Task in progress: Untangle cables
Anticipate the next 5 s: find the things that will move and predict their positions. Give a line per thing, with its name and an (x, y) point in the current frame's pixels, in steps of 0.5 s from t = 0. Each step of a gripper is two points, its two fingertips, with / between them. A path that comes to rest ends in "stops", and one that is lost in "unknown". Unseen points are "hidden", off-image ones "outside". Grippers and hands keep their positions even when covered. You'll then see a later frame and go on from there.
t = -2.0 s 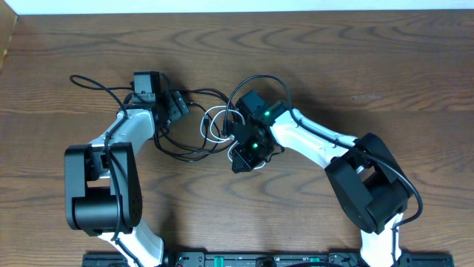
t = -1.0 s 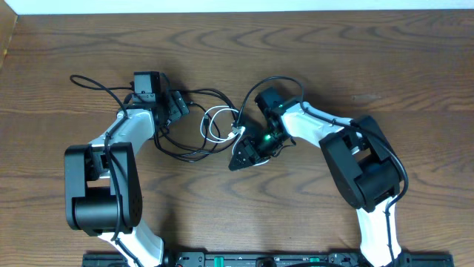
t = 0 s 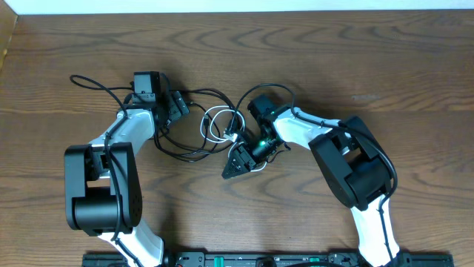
white cable: (230, 134) (230, 134) (232, 130) (228, 125) (227, 83) (237, 43) (264, 54) (270, 62) hidden (402, 69) (401, 83)
long black cable: (196, 121) (196, 121) (196, 121) (196, 121) (197, 122) (198, 128) (200, 130) stops
robot's right gripper: (224, 176)/(231, 174) (228, 176)/(228, 176) (231, 150)/(231, 150) (227, 125)/(227, 125) (235, 33)/(235, 33) outside outside outside outside outside (442, 17)/(442, 17)

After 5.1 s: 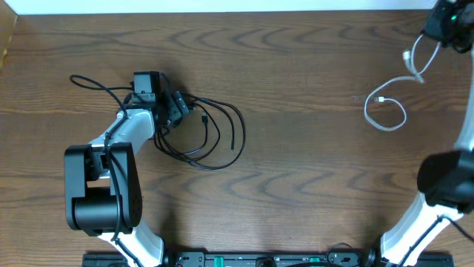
white cable: (401, 86) (392, 108) stops
long black cable: (201, 131) (201, 131) (201, 131) (201, 131) (201, 131) (201, 131) (201, 131) (201, 131) (201, 131) (201, 131) (213, 127)
robot's left gripper: (155, 121)/(182, 107) (155, 121)/(182, 107) (155, 121)/(182, 107) (155, 121)/(182, 107) (155, 121)/(182, 107) (155, 121)/(182, 107) (155, 121)/(182, 106) (155, 121)/(182, 106) (155, 121)/(182, 107) (155, 120)/(182, 106) (169, 114)/(176, 111)
robot's right gripper: (432, 28)/(432, 28) (391, 61)/(420, 72) (379, 61)/(411, 74) (327, 64)/(358, 72) (306, 69)/(338, 73) (306, 69)/(338, 73) (306, 69)/(338, 73) (306, 69)/(338, 73) (306, 70)/(338, 74) (291, 82)/(323, 84) (277, 82)/(308, 82)

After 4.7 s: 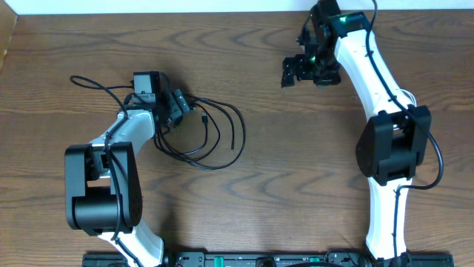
long black cable: (201, 131) (221, 124) (218, 119) (218, 119) (218, 119) (219, 118) (221, 116) (224, 105) (216, 75) (221, 40) (258, 32)
short black cable: (189, 132) (204, 133) stops
robot's left gripper: (156, 117)/(182, 103) (174, 118)/(175, 118) (172, 111)/(173, 110) (175, 108)/(176, 108) (170, 109)/(171, 108) (170, 109)/(171, 108) (169, 109)/(170, 108) (161, 113)/(178, 104) stops
robot's right gripper: (283, 84)/(315, 84) (278, 82)/(293, 81) (262, 90)/(270, 89) (221, 127)/(237, 111) (223, 150)/(224, 136) (227, 159)/(228, 150) (230, 155)/(230, 155) (215, 121)/(215, 121) (204, 47)/(204, 47) outside outside

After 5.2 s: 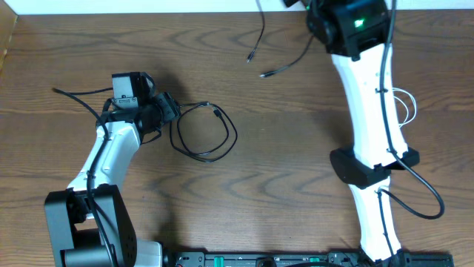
long black cable: (278, 33) (325, 51) (372, 69) (377, 92) (380, 105) (376, 102) (375, 102) (377, 102) (382, 102) (387, 102) (388, 102)
robot's left gripper: (161, 113)/(178, 104) (161, 113)/(178, 104) (161, 113)/(178, 104) (161, 113)/(178, 104) (161, 113)/(178, 104) (161, 113)/(178, 104) (162, 113)/(177, 105) (162, 113)/(177, 105) (162, 113)/(177, 105) (162, 113)/(177, 105) (165, 110)/(166, 110)
robot's right gripper: outside outside (411, 34)/(411, 34) (399, 75)/(399, 75) (380, 82)/(419, 85) (343, 61)/(372, 67) (337, 63)/(337, 63) (319, 88)/(320, 88) (349, 94)/(349, 94) (323, 83)/(325, 83) (262, 97)/(265, 95)

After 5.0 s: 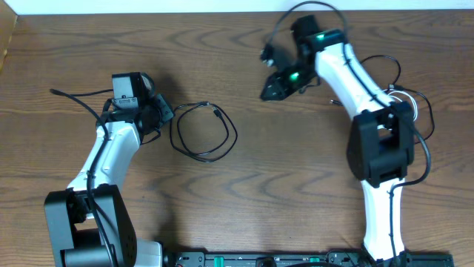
robot's left gripper: (165, 110)/(166, 110) (160, 112)/(162, 111) (153, 116)/(157, 114) (148, 119)/(154, 114) (147, 119)/(154, 115) (144, 120)/(151, 115) stops
robot's right gripper: (262, 97)/(265, 95) (216, 129)/(221, 116) (203, 141)/(206, 125) (199, 157)/(202, 145) (195, 174)/(198, 162) (194, 170)/(197, 157) (193, 162)/(196, 148) (201, 153)/(205, 142) (197, 173)/(201, 162) (200, 170)/(202, 165) (205, 166)/(205, 166)

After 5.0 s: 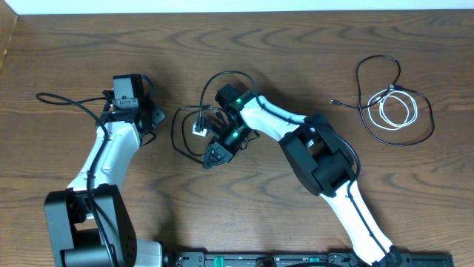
short black cable: (204, 133) (206, 131) (206, 131) (208, 136) (223, 123) (259, 85) (307, 56) (335, 83) (312, 95) (301, 99) (301, 99)
robot's right gripper: (205, 166)/(205, 166) (207, 163)/(207, 163) (208, 162)/(208, 162) (210, 128)/(210, 128) (221, 94)/(221, 94) outside outside (331, 22)/(331, 22) (287, 42)/(287, 42) (267, 55)/(278, 47) (243, 88)/(266, 76)

